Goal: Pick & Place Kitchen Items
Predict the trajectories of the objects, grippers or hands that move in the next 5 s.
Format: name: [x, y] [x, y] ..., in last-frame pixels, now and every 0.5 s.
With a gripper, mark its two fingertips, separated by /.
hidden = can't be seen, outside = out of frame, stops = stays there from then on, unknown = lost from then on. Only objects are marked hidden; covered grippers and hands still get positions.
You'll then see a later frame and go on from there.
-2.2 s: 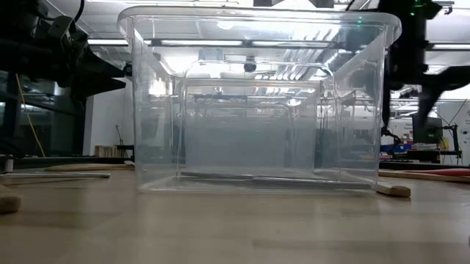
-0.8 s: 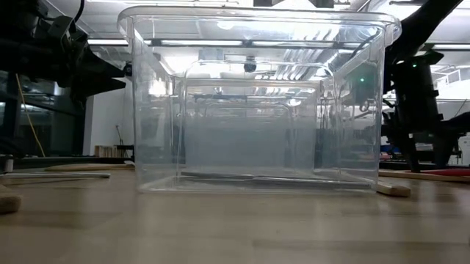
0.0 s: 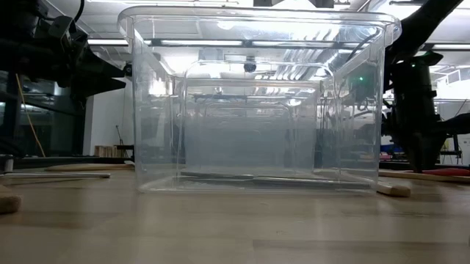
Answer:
red utensil: [441, 173] [401, 144] [362, 114] [328, 77] [294, 60] [267, 76] [256, 94] [256, 99] [258, 101] [260, 103] [262, 105]
robot's right gripper: [433, 178]/[433, 178] [406, 156]/[406, 156] [351, 106]/[351, 106] [318, 68]/[318, 68] [287, 49]/[287, 49] [260, 70]/[260, 70] [251, 89]/[251, 89] [252, 95]/[252, 95] [254, 98]/[254, 98] stops

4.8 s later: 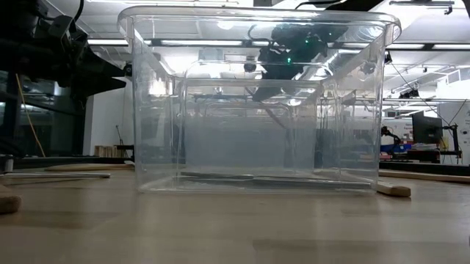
robot's right gripper: [255, 100]/[255, 100] [254, 99]/[254, 99] [253, 98]/[256, 100] [251, 80]/[256, 83] [265, 72]/[269, 76] [287, 70]/[292, 75] [327, 78]/[331, 83] [367, 109]/[372, 112] [388, 121]/[396, 126] [413, 145]/[419, 149] [399, 158]/[409, 160]

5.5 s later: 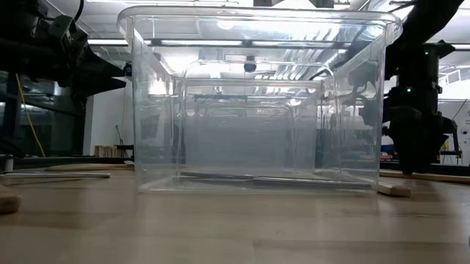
wooden spatula: [419, 176] [419, 176] [419, 176] [415, 170] [404, 153] [395, 137] [386, 121] [383, 118] [380, 116] [363, 104] [330, 79]
robot's right gripper: [410, 172]/[421, 172] [422, 183]/[430, 182] [427, 183]/[431, 182] [416, 173]/[420, 173] [390, 145]/[395, 147] [367, 114]/[371, 115] [364, 109]/[368, 111] [361, 108]/[365, 109] [358, 106]/[361, 108] [351, 98]/[355, 100] [329, 79]/[332, 80]

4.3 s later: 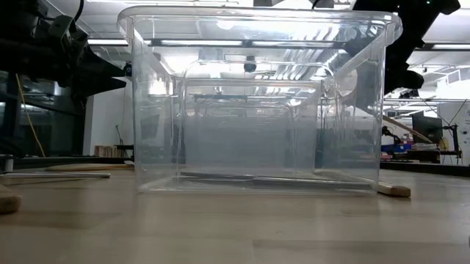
wooden spatula: [377, 114] [341, 88] [316, 67] [281, 60] [256, 67] [247, 86] [242, 100] [242, 107] [241, 139] [244, 143] [244, 143]
robot's right gripper: [356, 105]/[360, 107] [339, 86]/[342, 87] [315, 71]/[318, 71] [283, 64]/[286, 63] [252, 60]/[254, 60] [243, 84]/[246, 84] [240, 97]/[242, 97] [241, 107]/[244, 107] [241, 108]/[247, 108] [247, 89]/[253, 91] [284, 84]/[291, 88]

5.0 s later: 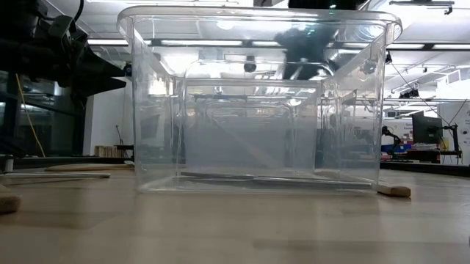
thick-handled wooden utensil: [364, 183] [364, 183] [364, 183] [364, 183] [364, 183] [364, 183] [364, 183] [364, 183] [365, 183] [369, 183] [386, 183]
large clear plastic bin: [258, 100] [258, 100] [258, 100] [258, 100] [257, 100] [256, 100] [255, 99] [253, 99] [247, 97] stops
metal table knife: [275, 179] [275, 179] [275, 179] [275, 179] [274, 179] [273, 179] [272, 179] [271, 180] [268, 181] stops
robot's right gripper: [284, 84]/[291, 88] [338, 99]/[348, 104] [361, 128]/[384, 137] [353, 149]/[382, 162] [339, 163]/[371, 178] [341, 165]/[373, 177] [341, 168]/[371, 176] [339, 165]/[351, 164] [344, 168]/[335, 164] [363, 172]/[350, 173] [389, 172]/[382, 175]

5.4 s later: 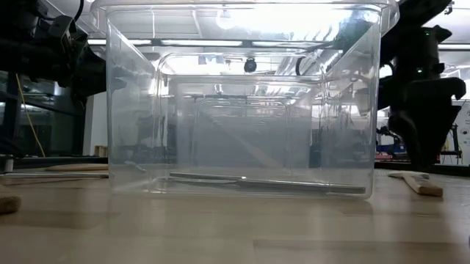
thick-handled wooden utensil: [416, 183] [416, 183] [416, 183] [416, 183] [415, 183] [415, 183] [415, 183] [424, 184] [426, 181] [427, 172] [426, 163]
robot's right gripper: [429, 164]/[419, 166] [426, 140]/[427, 152] [404, 131]/[442, 142] [404, 144]/[454, 151] [384, 166]/[431, 171] [379, 178]/[421, 182] [404, 182]/[429, 182] [421, 183]/[440, 182] [426, 183]/[436, 183] [433, 176]/[443, 175] [415, 148]/[423, 149]

